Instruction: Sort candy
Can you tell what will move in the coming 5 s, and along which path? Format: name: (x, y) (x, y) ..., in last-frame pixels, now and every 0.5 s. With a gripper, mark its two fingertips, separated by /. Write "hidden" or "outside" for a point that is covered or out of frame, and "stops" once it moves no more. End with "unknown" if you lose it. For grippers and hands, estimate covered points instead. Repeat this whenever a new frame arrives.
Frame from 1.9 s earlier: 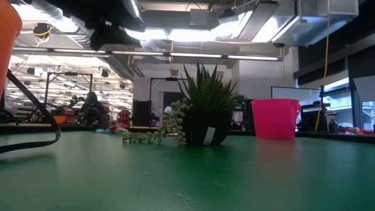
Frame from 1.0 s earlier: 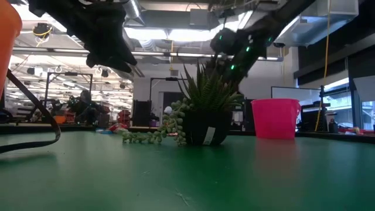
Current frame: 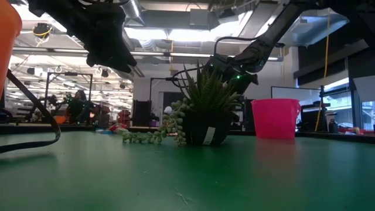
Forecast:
robot's left gripper: (131, 71)/(136, 66) (130, 72)/(135, 67) (130, 72)/(135, 67) (130, 73)/(135, 67) (129, 72)/(135, 65) (129, 72)/(135, 65) (130, 72)/(137, 65) (153, 35)/(158, 21) (174, 15)/(180, 1) (189, 24)/(197, 13) (192, 27)/(199, 15)
robot's right gripper: (202, 136)/(204, 136) (207, 90)/(207, 90) (248, 52)/(249, 52) (271, 62)/(272, 62) (276, 65)/(277, 65) (273, 73)/(281, 73) (250, 53)/(255, 58) (238, 47)/(239, 53) (237, 56)/(238, 63) (233, 71)/(234, 77) (218, 77)/(220, 84)

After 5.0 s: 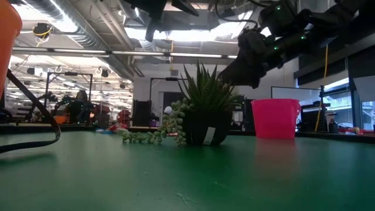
small yellow candy: hidden hidden hidden hidden hidden hidden hidden (230, 56) (253, 69) hidden hidden
robot's left gripper: (192, 27)/(199, 15) (192, 27)/(199, 15) (182, 33)/(187, 21) (137, 9)/(139, 1) (119, 29)/(121, 23) (119, 30)/(120, 21) (120, 29)/(121, 19) (120, 29)/(121, 19) (122, 34)/(124, 25) (124, 41)/(126, 32) (124, 41)/(127, 32)
robot's right gripper: (218, 77)/(220, 84) (209, 85)/(211, 91) (193, 96)/(196, 100) (200, 115)/(207, 117) (208, 122)/(213, 124) (206, 141)/(212, 141) (209, 132)/(210, 132) (225, 67)/(226, 68) (256, 68)/(257, 68) (276, 85)/(278, 85) (272, 83)/(277, 85)

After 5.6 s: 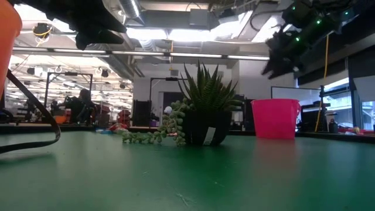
robot's left gripper: (124, 41)/(127, 32) (124, 42)/(127, 32) (124, 41)/(126, 31) (124, 41)/(126, 31) (124, 41)/(126, 31) (124, 41)/(126, 31) (124, 42)/(126, 31) (116, 49)/(118, 39) (112, 52)/(114, 42) stops
robot's right gripper: (262, 75)/(269, 79) (221, 50)/(225, 56) (192, 77)/(196, 81) (188, 104)/(197, 107) (190, 126)/(201, 127) (193, 136)/(200, 135) (200, 116)/(201, 116) (201, 69)/(201, 69) (239, 28)/(240, 30) outside outside

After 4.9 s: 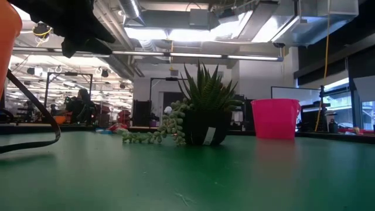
robot's left gripper: (112, 52)/(114, 42) (113, 51)/(117, 42) (113, 51)/(117, 42) (113, 51)/(117, 42) outside outside (163, 6)/outside (174, 17)/(169, 3) (174, 20)/(173, 20) (144, 19)/(144, 19) outside
robot's right gripper: outside outside outside outside outside (192, 6)/(190, 10) (187, 13)/(186, 16) (185, 15)/(183, 19) (184, 23)/(183, 27) (193, 15)/(189, 34) (198, 26)/(200, 38)

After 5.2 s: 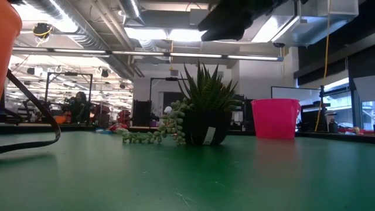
robot's left gripper: outside outside outside outside outside (114, 1)/outside (117, 6)/outside (117, 6)/outside (117, 6)/outside (117, 8)/outside (117, 10)/outside
robot's right gripper: (198, 30)/(201, 40) (198, 32)/(202, 41) (198, 39)/(204, 46) (190, 71)/(199, 76) (187, 109)/(196, 110) (186, 130)/(196, 130) (194, 136)/(201, 135) (202, 134)/(202, 134) (190, 85)/(190, 85) (207, 119)/(210, 118) (209, 142)/(215, 141)

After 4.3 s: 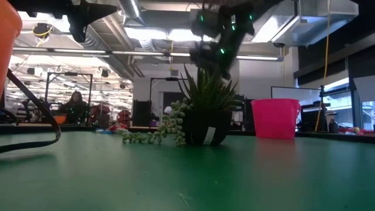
succulent in black pot: (200, 113) (200, 113) (200, 113) (200, 113) (200, 113) (200, 113) (207, 108) (211, 113) stops
robot's left gripper: (117, 7)/outside (117, 9)/outside (117, 10)/outside (117, 11)/outside (117, 12)/outside (117, 14)/outside stops
robot's right gripper: (201, 99)/(202, 99) (207, 138)/(214, 137) (211, 142)/(213, 141) (201, 111)/(201, 111) (194, 112)/(195, 113) (190, 139)/(195, 139) (198, 139)/(202, 138) (198, 137)/(203, 137) (205, 138)/(208, 137) (208, 132)/(208, 132) (209, 119)/(209, 119)

